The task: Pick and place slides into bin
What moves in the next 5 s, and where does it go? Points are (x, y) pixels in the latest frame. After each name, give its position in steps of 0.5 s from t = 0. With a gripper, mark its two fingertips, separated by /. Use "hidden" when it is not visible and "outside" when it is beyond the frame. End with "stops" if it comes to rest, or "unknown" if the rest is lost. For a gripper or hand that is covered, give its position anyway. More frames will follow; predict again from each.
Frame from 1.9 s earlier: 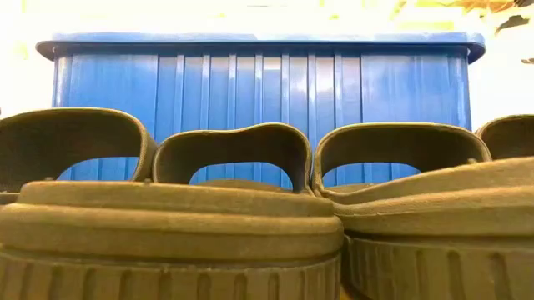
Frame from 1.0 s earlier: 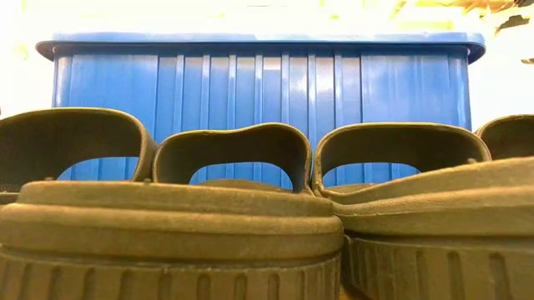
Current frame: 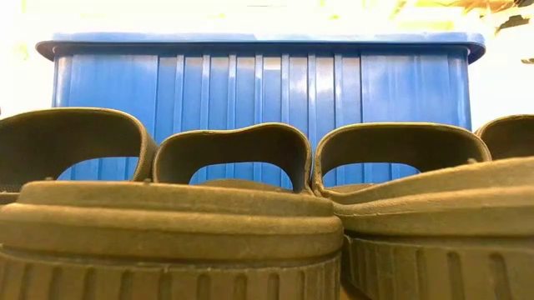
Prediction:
left gripper: outside outside outside (40, 28)/(49, 20) (53, 36)/(67, 32) (85, 23)/(96, 21) outside outside outside outside (62, 29)/(81, 32)
right gripper: outside outside outside outside outside (520, 14)/(530, 13) (504, 13)/(515, 11) (478, 10)/(489, 8) outside outside outside

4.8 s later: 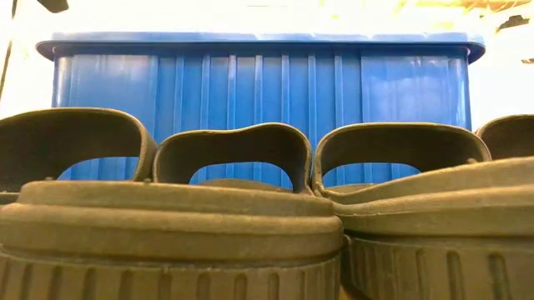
black slide sandal: (63, 167) (63, 167) (63, 167) (63, 164) (67, 129) (95, 71) (130, 28) hidden hidden (224, 24) hidden
black slide sandal: (182, 223) (182, 223) (182, 223) (182, 223) (183, 223) (166, 221) (152, 219) stops
black slide sandal: (436, 217) (436, 217) (436, 217) (436, 217) (438, 217) (441, 210) (442, 205) stops
left gripper: (53, 12)/(64, 9) (74, 55)/(106, 66) (72, 112)/(113, 111) (82, 146)/(100, 138) (103, 120)/(113, 111) outside outside outside outside (227, 32)/(235, 31) (238, 58)/(246, 56)

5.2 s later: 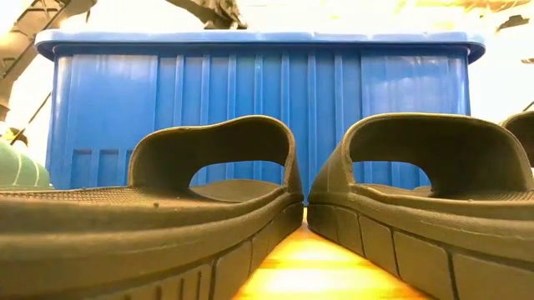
left gripper: (242, 71)/(250, 68) (245, 93)/(254, 92) (245, 95)/(254, 93) (237, 95)/(252, 93) (219, 104)/(244, 103) (207, 107)/(232, 105) (207, 107)/(232, 105) (208, 104)/(233, 102) (219, 73)/(244, 72) (219, 31)/(240, 31) outside

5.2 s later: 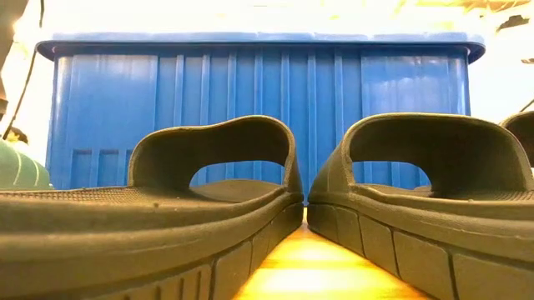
black slide sandal: (152, 218) (152, 218) (152, 218) (152, 218) (152, 218) (152, 218) (155, 195) (209, 73) (221, 24) (264, 5) (254, 17)
left gripper: outside outside outside (178, 13)/(186, 11) (186, 81)/(208, 82) (201, 158)/(216, 142) (216, 144)/(225, 132) (222, 71)/(230, 60) outside outside (251, 13)/(259, 12)

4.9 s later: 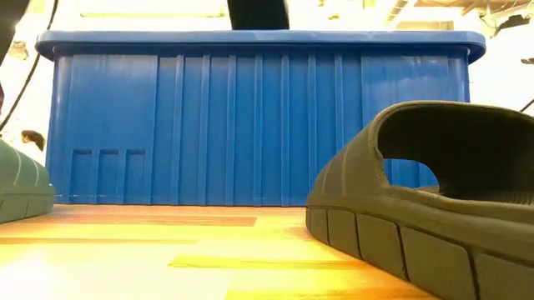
black slide sandal: (258, 15) (227, 27) hidden hidden hidden hidden hidden hidden hidden hidden hidden
left gripper: (255, 10)/(263, 8) (225, 35)/(234, 33) (242, 65)/(250, 63) (247, 85)/(255, 84) (245, 95)/(255, 94) (240, 99)/(251, 97) (234, 102)/(247, 100) (229, 103)/(248, 102) (227, 103)/(252, 102) (224, 80)/(248, 79) (209, 50)/(230, 48)

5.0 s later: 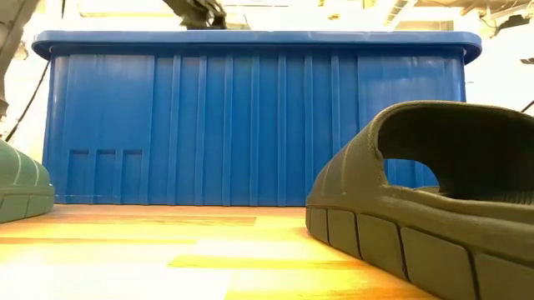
left gripper: (209, 50)/(230, 48) (199, 35)/(220, 35) outside outside outside outside outside outside outside outside outside
right gripper: outside outside outside outside (435, 14)/(444, 14) (458, 10)/(467, 10) outside outside (416, 63)/(486, 35) (402, 87)/(446, 87) (441, 111)/(499, 119)

